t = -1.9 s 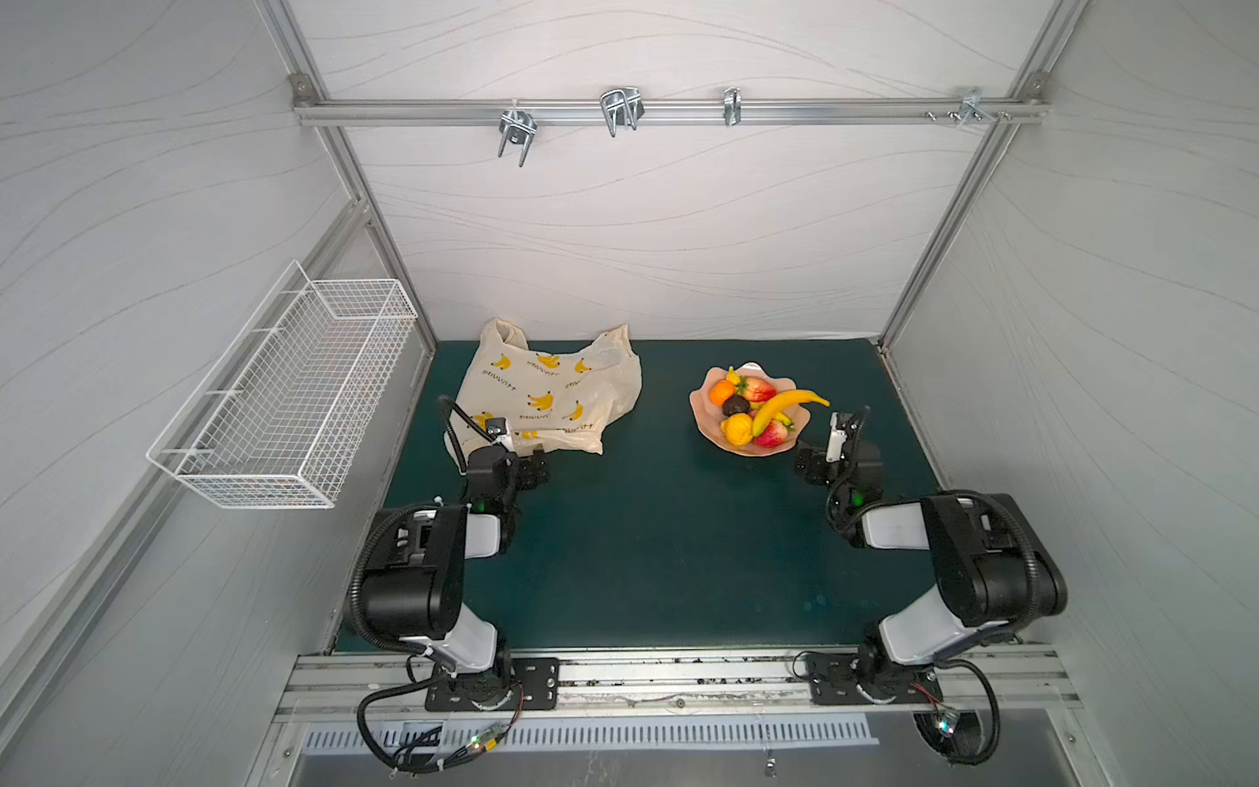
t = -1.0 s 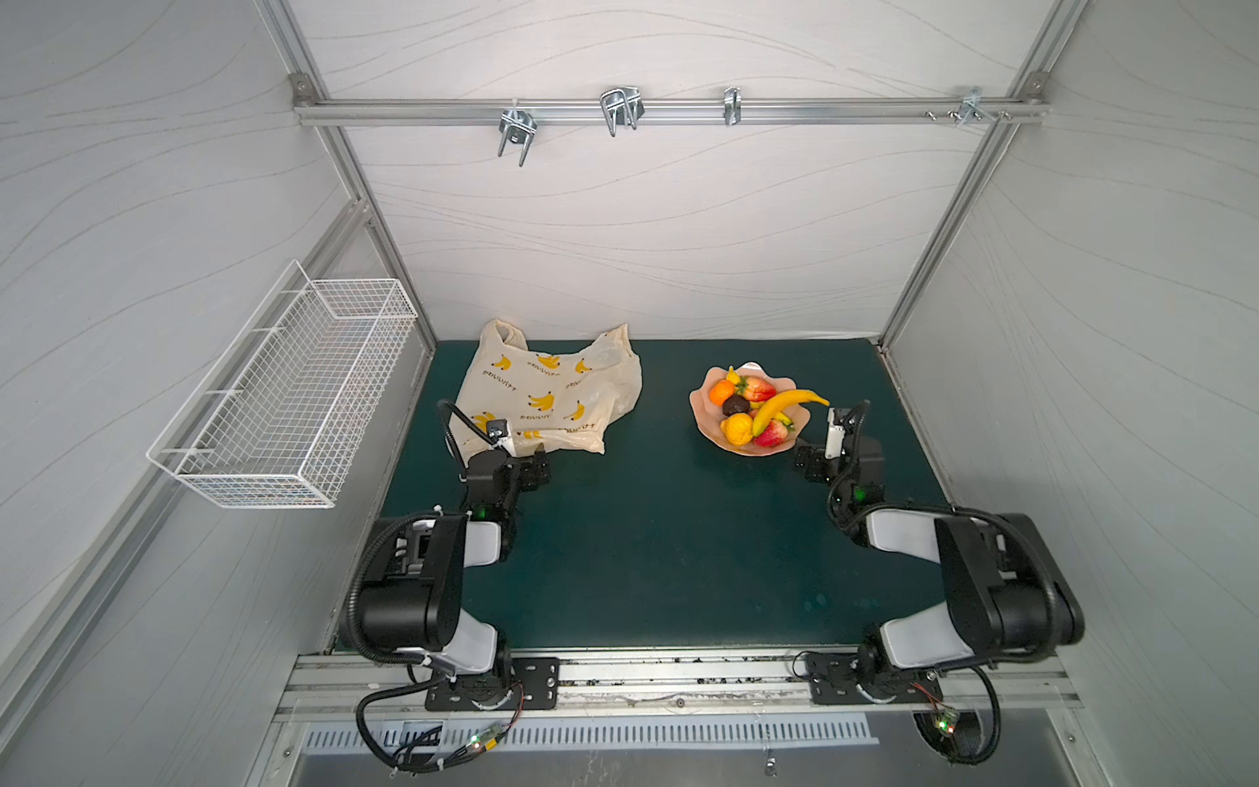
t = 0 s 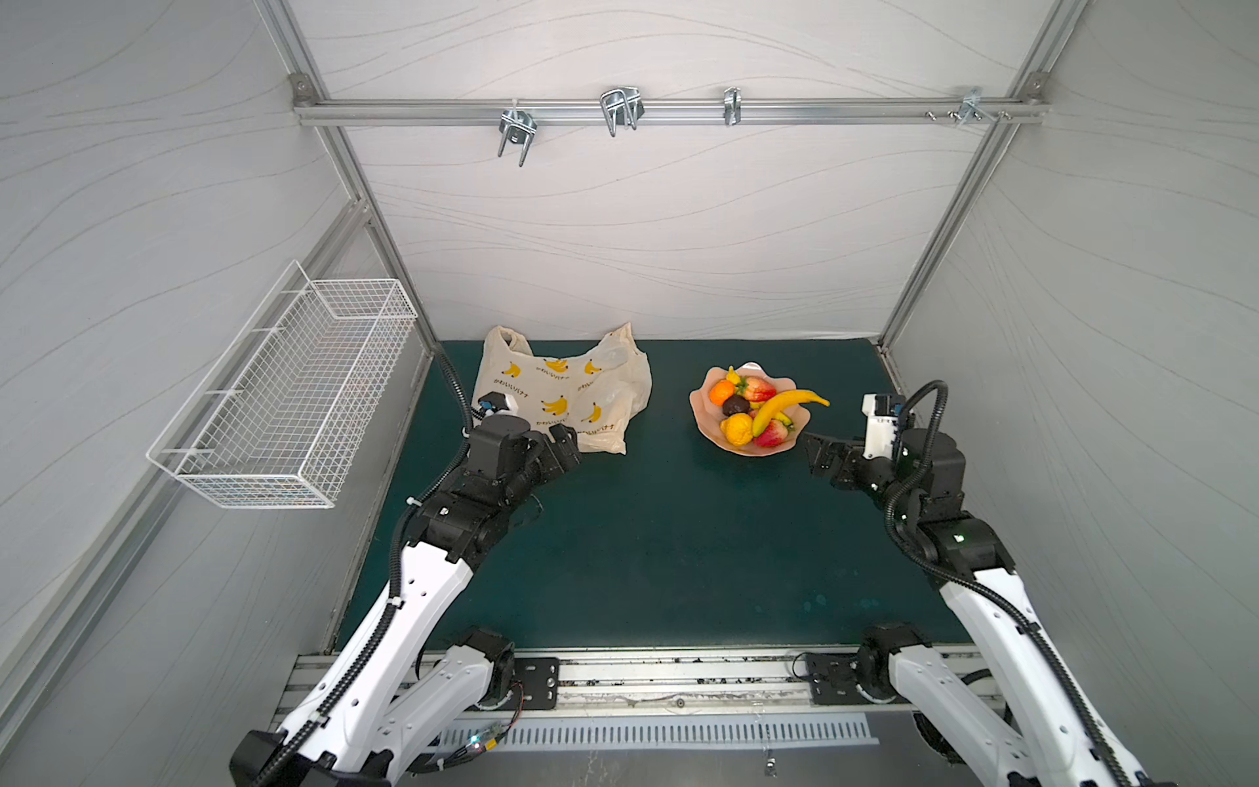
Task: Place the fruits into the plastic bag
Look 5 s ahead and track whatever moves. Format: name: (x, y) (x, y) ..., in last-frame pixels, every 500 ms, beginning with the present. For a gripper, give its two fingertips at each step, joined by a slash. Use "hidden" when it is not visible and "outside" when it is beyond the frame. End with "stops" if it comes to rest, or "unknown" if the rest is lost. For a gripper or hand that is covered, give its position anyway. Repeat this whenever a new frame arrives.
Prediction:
banana-print plastic bag: (557, 395) (557, 395) (557, 395) (557, 405) (560, 451) (555, 474) (560, 480) (569, 491) (562, 509) stops
robot's left gripper: (528, 453)/(573, 433) (555, 478)/(582, 442) (560, 458)/(580, 426) (570, 448)/(573, 445) (551, 520)/(551, 520) (493, 542)/(511, 530) (500, 492)/(538, 470) (537, 447)/(575, 433) (558, 462)/(597, 456) (591, 486)/(628, 493) (600, 474)/(630, 486)
robot's right gripper: (807, 435)/(853, 438) (797, 446)/(840, 447) (792, 452)/(831, 453) (776, 442)/(813, 446) (694, 420)/(728, 422) (635, 422)/(670, 416) (618, 440)/(647, 432) (641, 483)/(668, 480) (619, 527)/(648, 520) (667, 506)/(701, 493) (716, 509)/(751, 494)

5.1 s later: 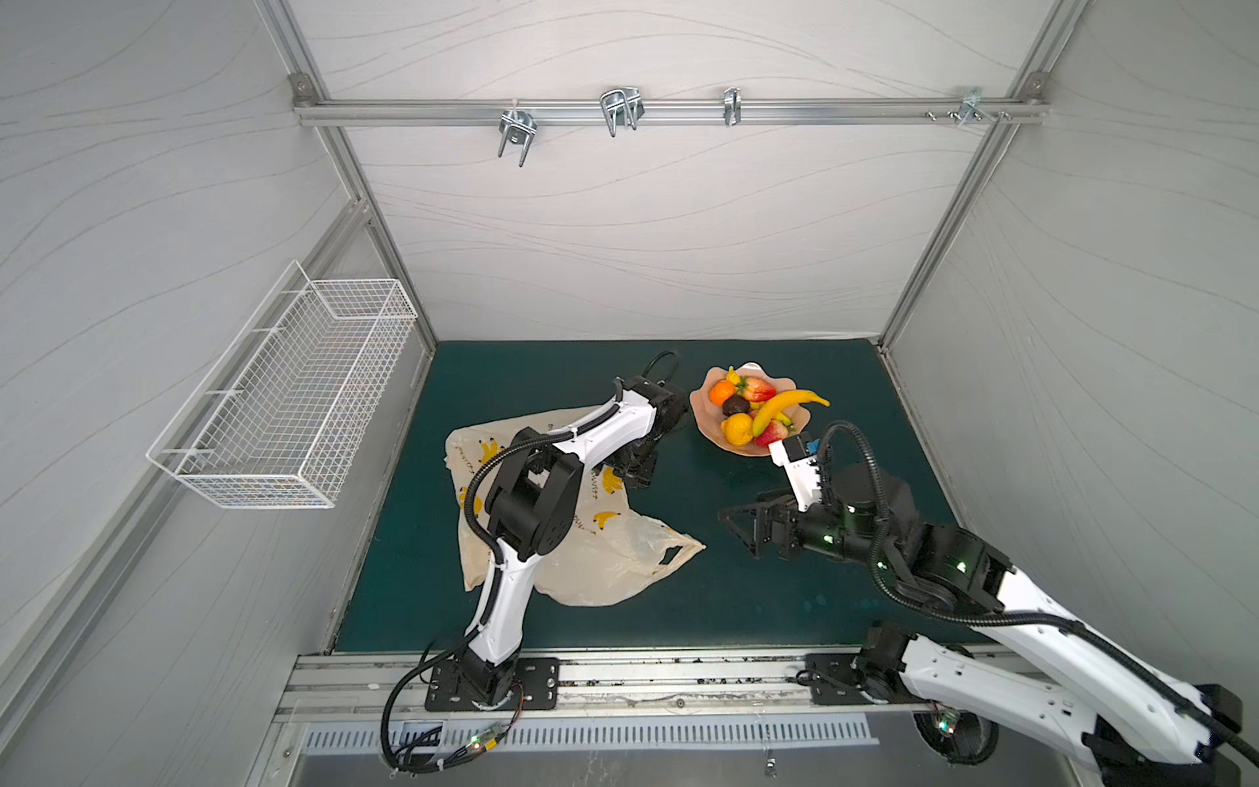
banana-print plastic bag: (557, 514) (555, 512) (555, 512) (553, 510) (537, 514) (538, 509) (552, 506) (566, 524) (557, 541) stops
robot's left gripper: (600, 474)/(629, 487) (601, 477)/(620, 489) (602, 474)/(624, 486) (598, 473)/(618, 487) (592, 489)/(598, 493) (593, 472)/(593, 472) (588, 456)/(588, 456) (626, 486)/(626, 486) (635, 497)/(648, 500) (630, 522)/(647, 531) (620, 534)/(633, 542)
robot's right gripper: (722, 508)/(758, 493) (741, 500)/(777, 488) (752, 486)/(788, 483) (753, 480)/(787, 477) (754, 473)/(787, 471) (755, 466)/(789, 470) (742, 454)/(774, 469) (726, 446)/(755, 468) (731, 468)/(758, 491) (736, 469)/(761, 492) (742, 469)/(766, 492)

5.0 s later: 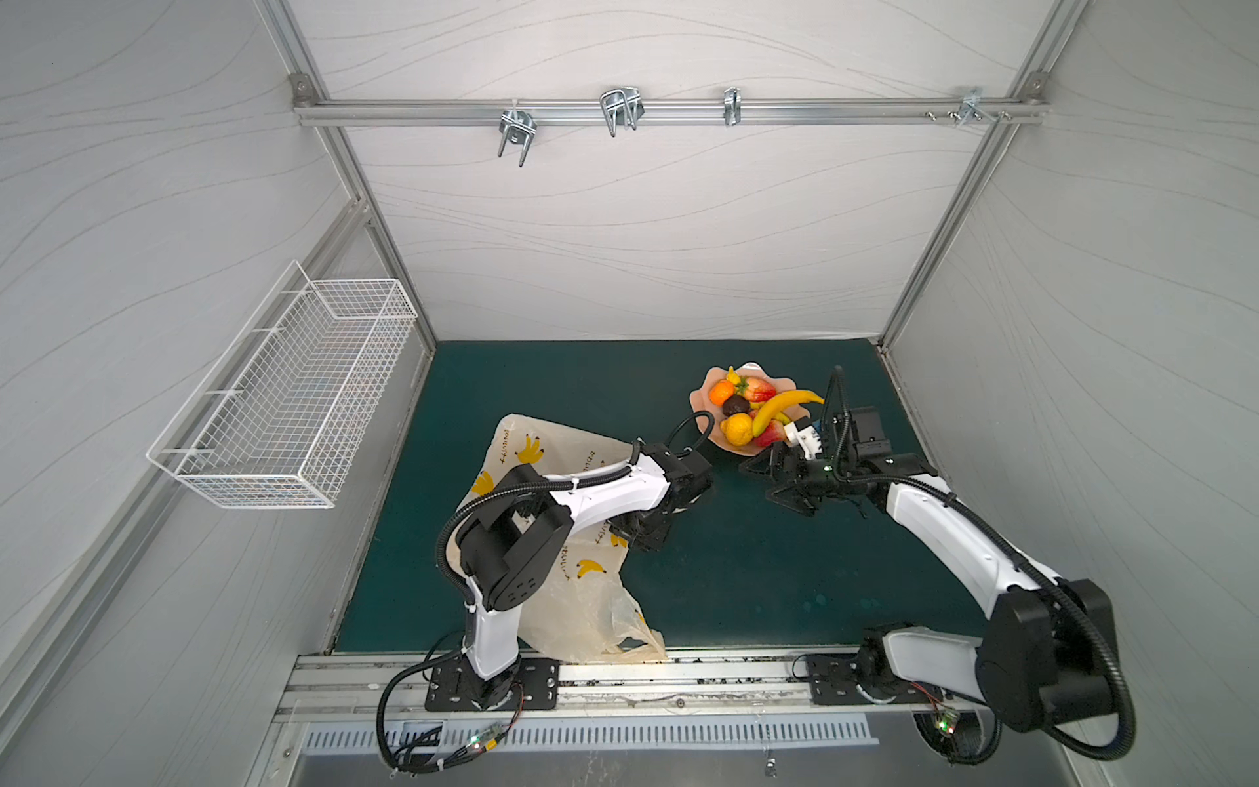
banana-print plastic bag: (557, 541) (557, 541) (557, 537) (557, 533) (560, 535) (566, 543) (570, 552) (572, 551) (582, 535) (587, 511) (591, 494)
robot's left gripper: (620, 534)/(633, 542) (620, 540)/(630, 547) (619, 543)/(619, 543) (622, 519)/(622, 519) (626, 523)/(626, 523) (630, 525)/(630, 525) (633, 529)/(633, 529) (626, 524)/(626, 524) (593, 471)/(593, 471) (561, 439)/(561, 439) (559, 424)/(559, 424)
robot's right gripper: (742, 469)/(766, 492) (742, 470)/(766, 493) (742, 470)/(766, 493) (721, 472)/(743, 495) (668, 492)/(688, 513) (640, 497)/(654, 514) (644, 500)/(644, 500) (654, 509)/(654, 509) (676, 505)/(676, 505) (696, 470)/(696, 470) (709, 467)/(717, 470)

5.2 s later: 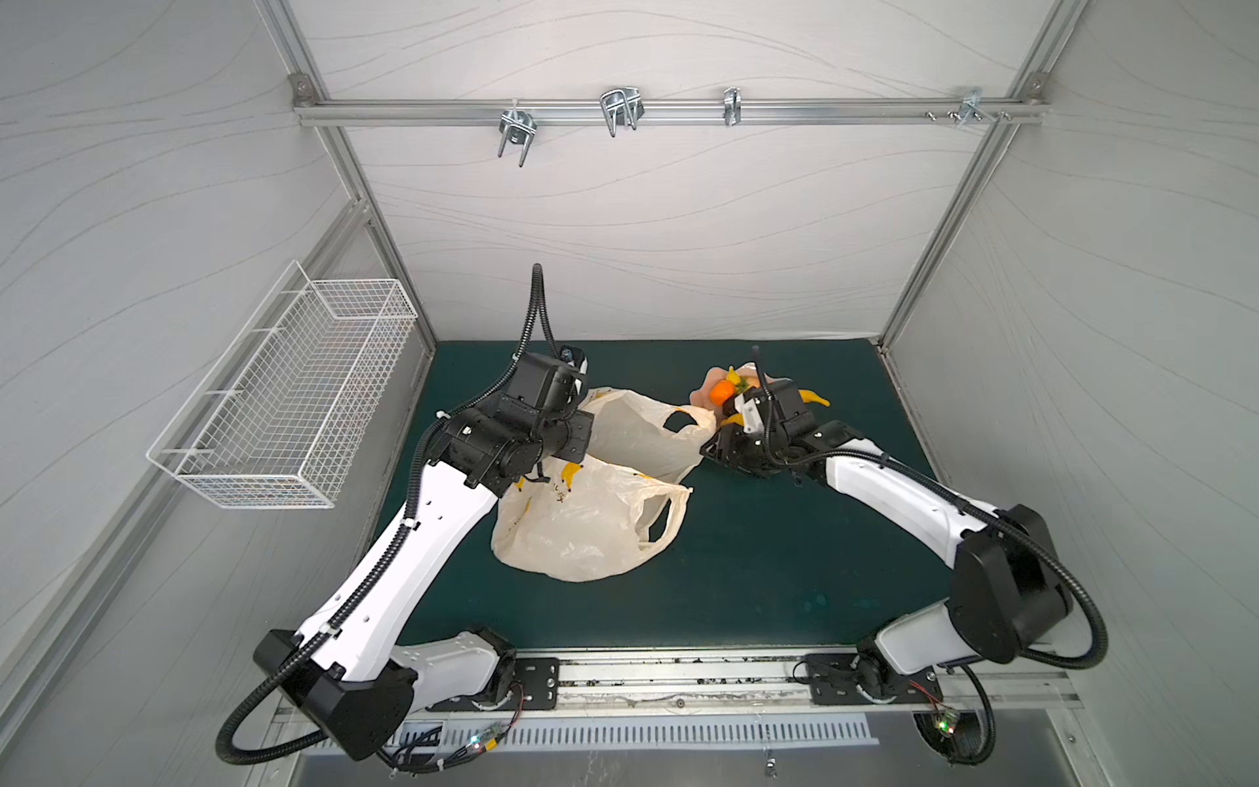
robot's left gripper: (574, 422)/(574, 422) (585, 421)/(585, 421) (589, 427)/(589, 427) (589, 429)/(589, 429) (592, 433)/(592, 433) stops
robot's right gripper: (701, 449)/(719, 457) (717, 434)/(741, 450) (708, 448)/(731, 459) (681, 487)/(712, 480) (671, 460)/(703, 448) (688, 434)/(723, 430) (759, 398)/(793, 418) (777, 407)/(799, 433) (783, 405)/(799, 426) (781, 399)/(796, 420) (771, 395)/(786, 412)

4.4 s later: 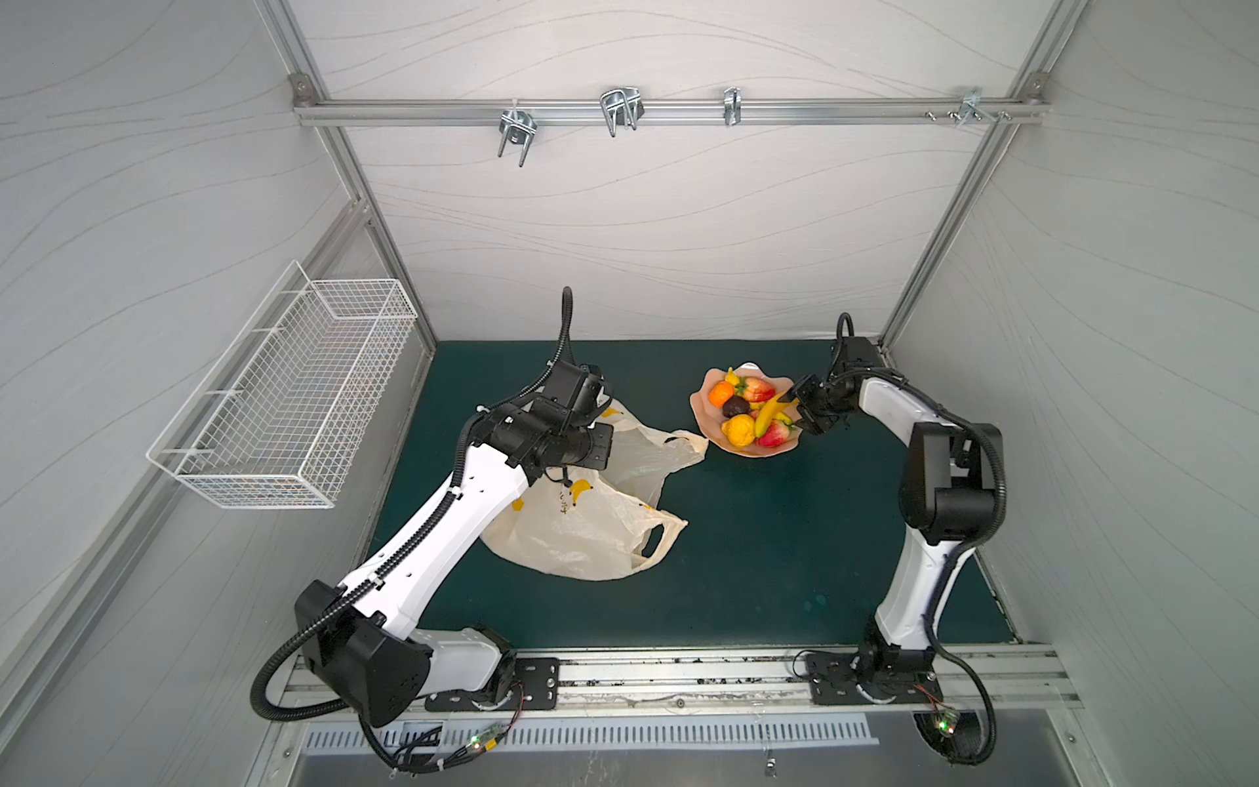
long yellow banana: (783, 403) (780, 404) (777, 405) (776, 401) (777, 394) (756, 434) (728, 492) (682, 498) (655, 489) (635, 474) (629, 470)
robot's left gripper: (594, 442)/(594, 442) (594, 442)/(594, 442) (592, 447)/(592, 447) (592, 448)/(592, 448) (594, 446)/(594, 446) (595, 446)/(595, 446) (597, 447)/(597, 447) (600, 445)/(600, 445) (608, 449)/(608, 449) (618, 450)/(618, 450) (622, 447)/(622, 447)
robot's right gripper: (781, 401)/(797, 422) (773, 395)/(788, 413) (769, 400)/(778, 410) (772, 393)/(780, 401) (775, 378)/(782, 386) (759, 415)/(767, 418) (718, 487)/(725, 481) (668, 496)/(674, 489) (643, 491)/(649, 487) (622, 474)/(627, 476) (611, 476)/(616, 480)

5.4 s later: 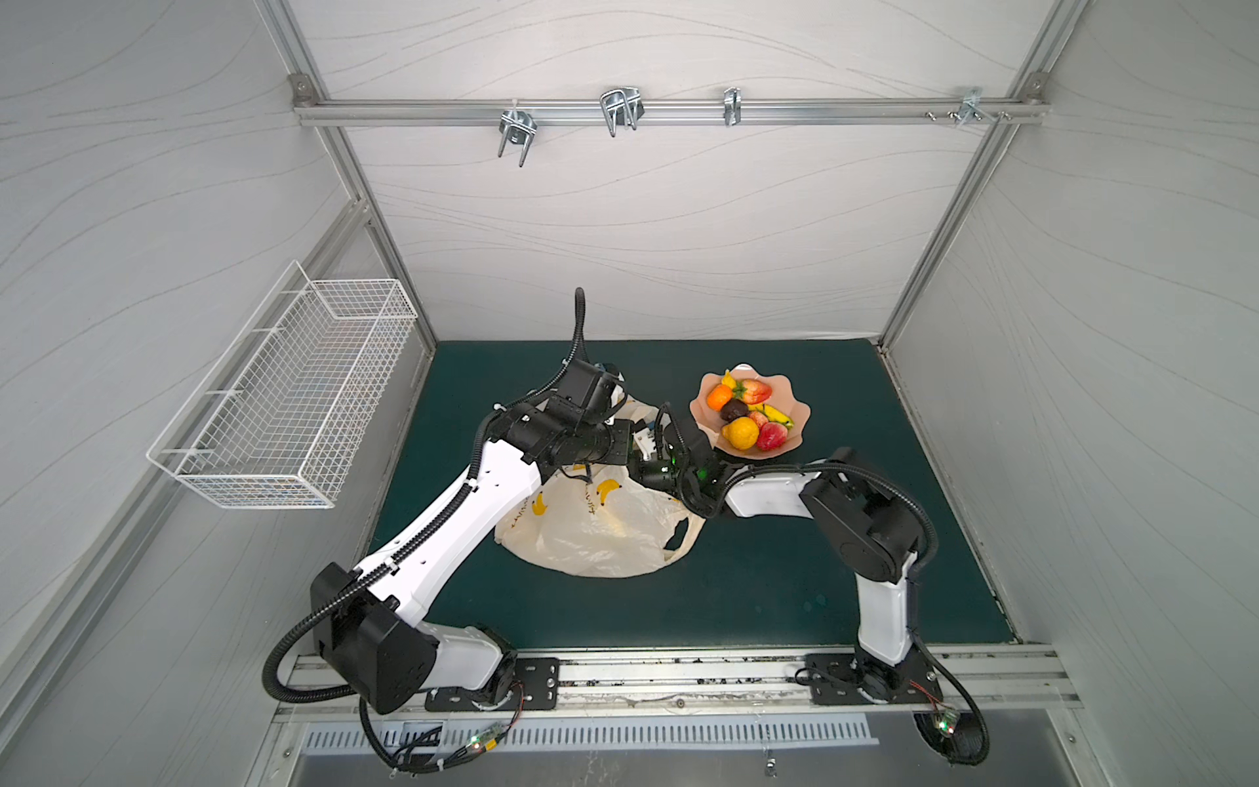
robot's right gripper: (589, 479)/(594, 483) (569, 482)/(574, 488) (552, 468)/(563, 479) (567, 474)/(585, 495) (590, 468)/(608, 493) (628, 458)/(650, 484) (675, 433)/(696, 456) (730, 417)/(759, 439) (742, 429)/(783, 437) (727, 443)/(770, 436) (724, 438)/(764, 428)

